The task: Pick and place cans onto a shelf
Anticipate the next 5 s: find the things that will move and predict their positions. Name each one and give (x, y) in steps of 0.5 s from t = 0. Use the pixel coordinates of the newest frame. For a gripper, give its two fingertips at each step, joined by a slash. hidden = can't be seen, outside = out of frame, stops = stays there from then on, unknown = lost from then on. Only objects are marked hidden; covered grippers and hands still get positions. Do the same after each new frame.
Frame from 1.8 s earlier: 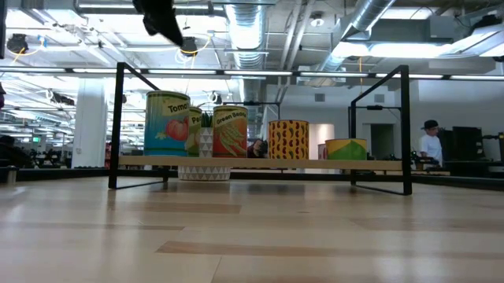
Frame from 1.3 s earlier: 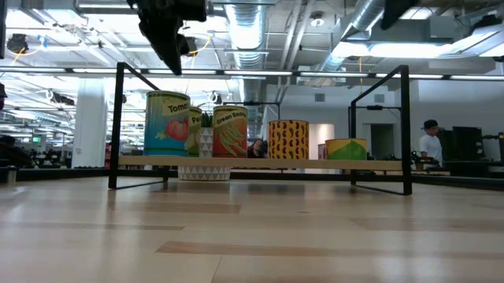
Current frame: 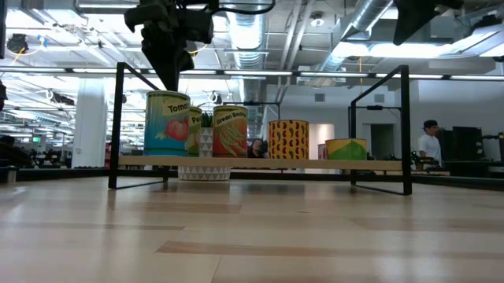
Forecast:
robot's left gripper: (175, 89)/(175, 88) (175, 89)/(175, 89) (175, 94)/(175, 94) (178, 96)/(178, 96) (190, 76)/(190, 76) (170, 55)/(170, 55) (143, 24)/(143, 24) (122, 11)/(122, 11) (106, 57)/(106, 57) (112, 59)/(112, 59) (113, 58)/(113, 58)
robot's right gripper: (394, 46)/(395, 46) (394, 46)/(396, 46) (394, 46)/(396, 46) (394, 46)/(396, 46) (395, 46)/(396, 46) (394, 46)/(396, 46) (323, 27)/(323, 28) (261, 73)/(261, 74) (256, 114)/(256, 114) (267, 123)/(267, 123) (262, 121)/(262, 120)

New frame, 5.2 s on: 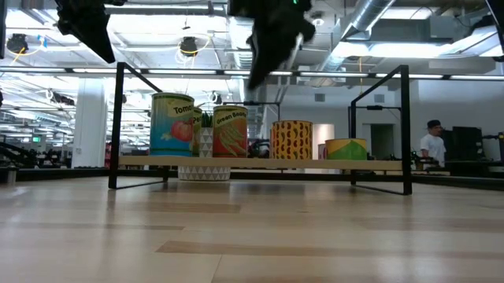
robot's left gripper: (114, 58)/(114, 58) (96, 58)/(96, 58) (103, 46)/(103, 46) (117, 12)/(117, 12) (114, 44)/(114, 44) (124, 64)/(124, 64) (132, 70)/(132, 70) stops
robot's right gripper: (250, 93)/(249, 93) (292, 20)/(292, 22) outside outside outside (365, 22)/(364, 25) (367, 50)/(366, 52) (368, 80)/(367, 83) (367, 87)/(367, 89) stops

